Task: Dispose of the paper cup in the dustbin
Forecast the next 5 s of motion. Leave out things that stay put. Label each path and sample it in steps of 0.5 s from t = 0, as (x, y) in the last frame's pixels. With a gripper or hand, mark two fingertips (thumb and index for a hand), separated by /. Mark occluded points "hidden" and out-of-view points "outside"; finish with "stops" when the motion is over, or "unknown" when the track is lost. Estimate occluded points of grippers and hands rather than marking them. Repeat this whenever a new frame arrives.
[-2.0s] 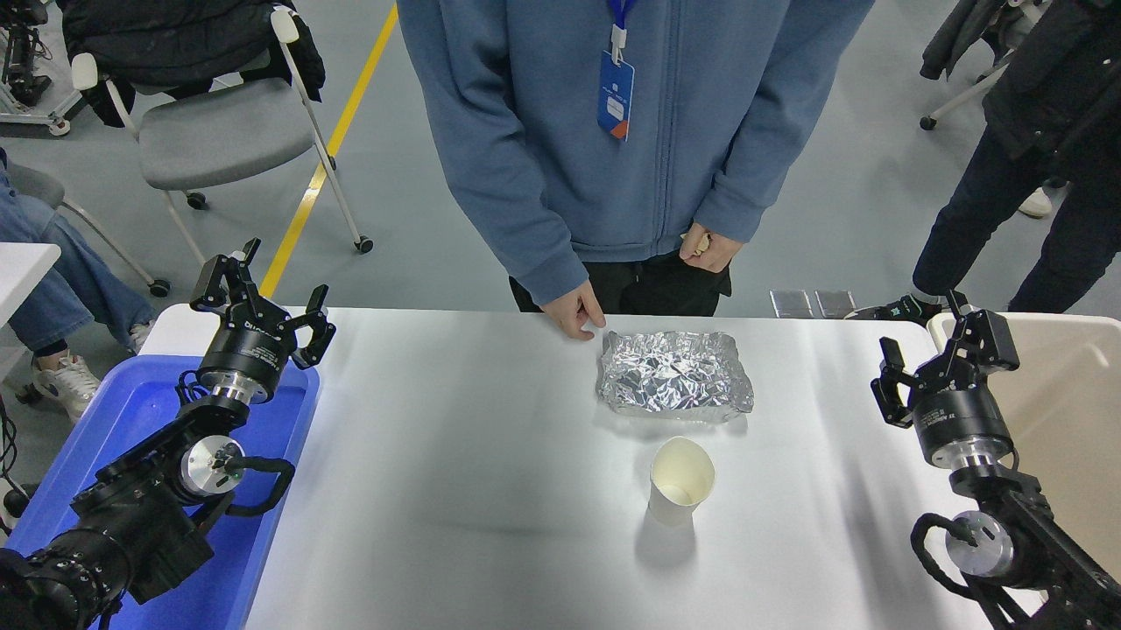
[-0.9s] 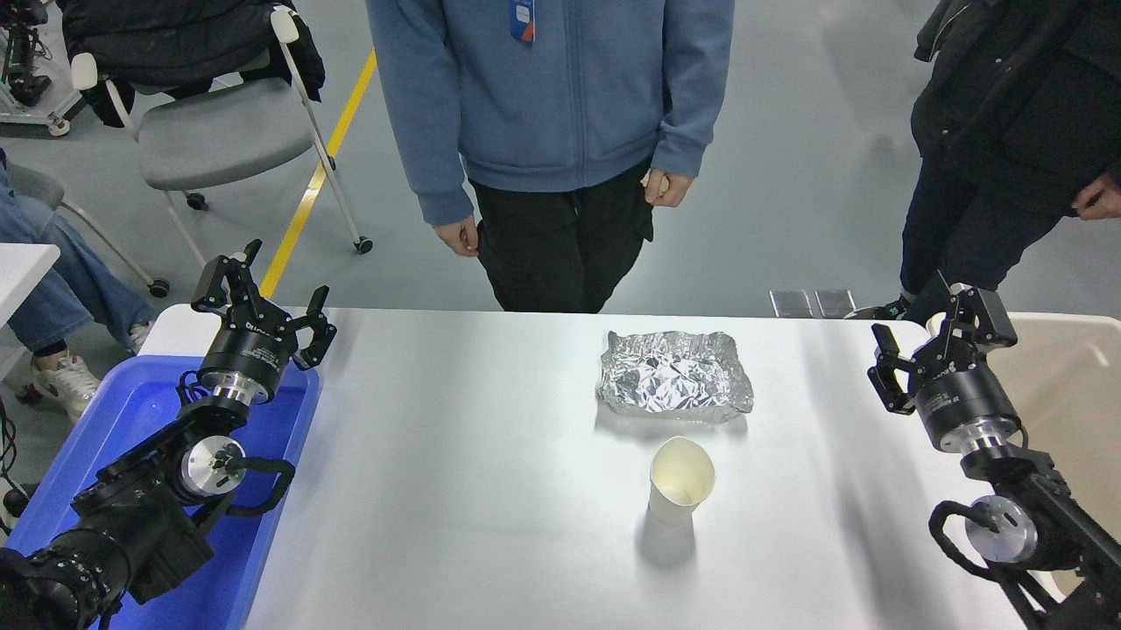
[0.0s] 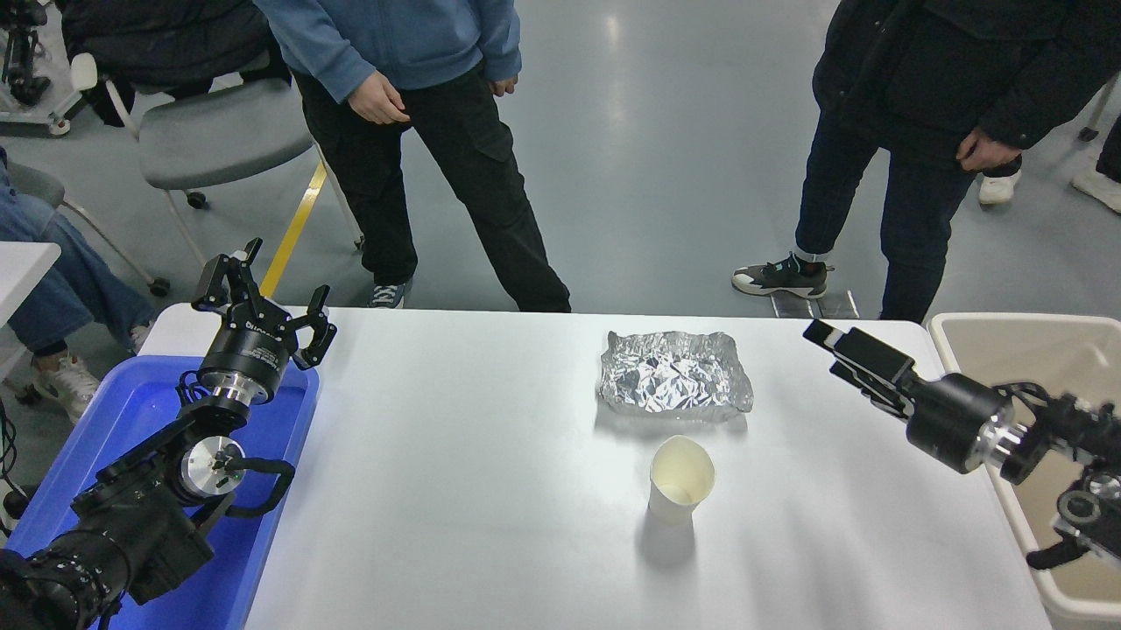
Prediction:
white paper cup: (680, 481) (680, 481) (680, 481) (680, 481) (681, 482) (688, 483) (701, 455) (737, 375) (794, 337) (917, 333) (1027, 353)
left hand of person in blue hoodie: (403, 105)/(406, 119) (210, 74)/(202, 95) (241, 101)/(238, 119) (258, 116)/(258, 134) stops
right hand of person in blue hoodie: (494, 84)/(497, 93) (444, 72)/(447, 79) (433, 64)/(438, 74) (428, 59)/(433, 69) (421, 63)/(428, 75) stops
hand of person in black coat: (958, 154)/(965, 168) (906, 125)/(913, 139) (798, 132)/(803, 144) (779, 132)/(784, 144) (764, 108)/(772, 121) (755, 77)/(763, 89) (760, 57)/(767, 69) (746, 59)/(755, 71) (723, 78)/(731, 90) (705, 99)/(712, 111) (703, 92)/(710, 104)
robot's right gripper: (812, 320)/(832, 355) (713, 381)/(757, 372) (680, 441)/(723, 403) (678, 476)/(715, 430) (678, 466)/(684, 457) (687, 464)/(687, 464) (702, 425)/(702, 425) (745, 336)/(745, 336) (768, 304)/(768, 304) (923, 310)/(923, 310) (1070, 330)/(1070, 330)

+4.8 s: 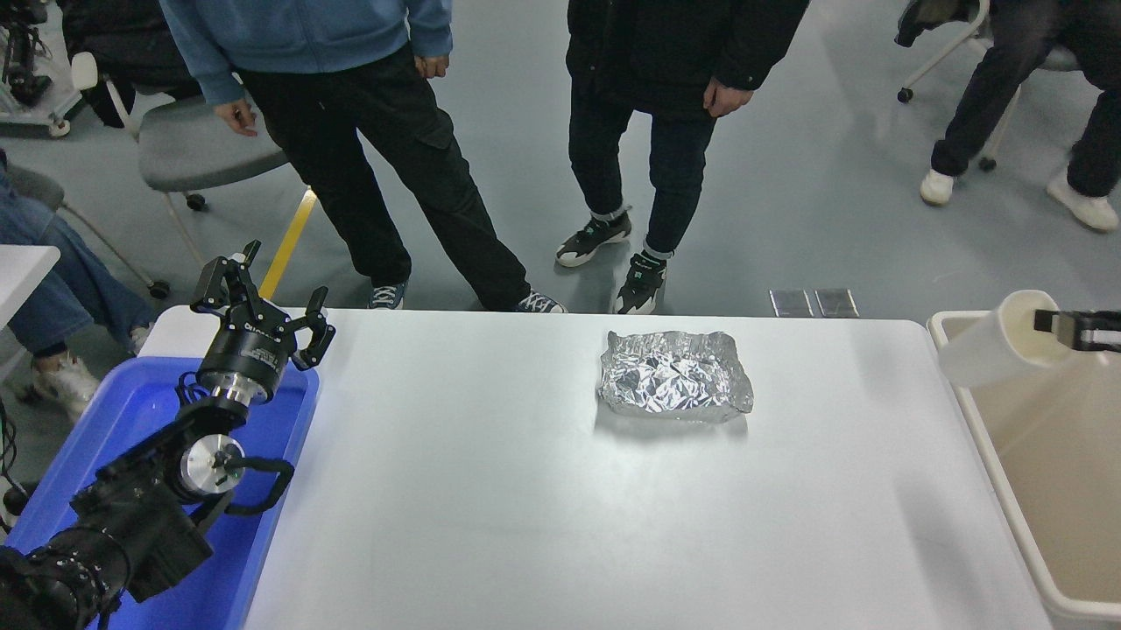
white paper cup: (1004, 340) (1065, 375) (1114, 406) (1112, 418) (1104, 433) (1088, 451) (1067, 469) hidden hidden hidden hidden
hand of person in black coat: (706, 103)/(713, 115) (697, 73)/(704, 84) (689, 46)/(696, 56) (686, 31)/(694, 41) (691, 34)/(698, 43) (696, 40)/(703, 50) (705, 41)/(712, 51) (703, 45)/(711, 55) stops
robot's right gripper: (1018, 319)/(1018, 319) outside outside outside outside outside outside outside outside outside outside/(1070, 332)

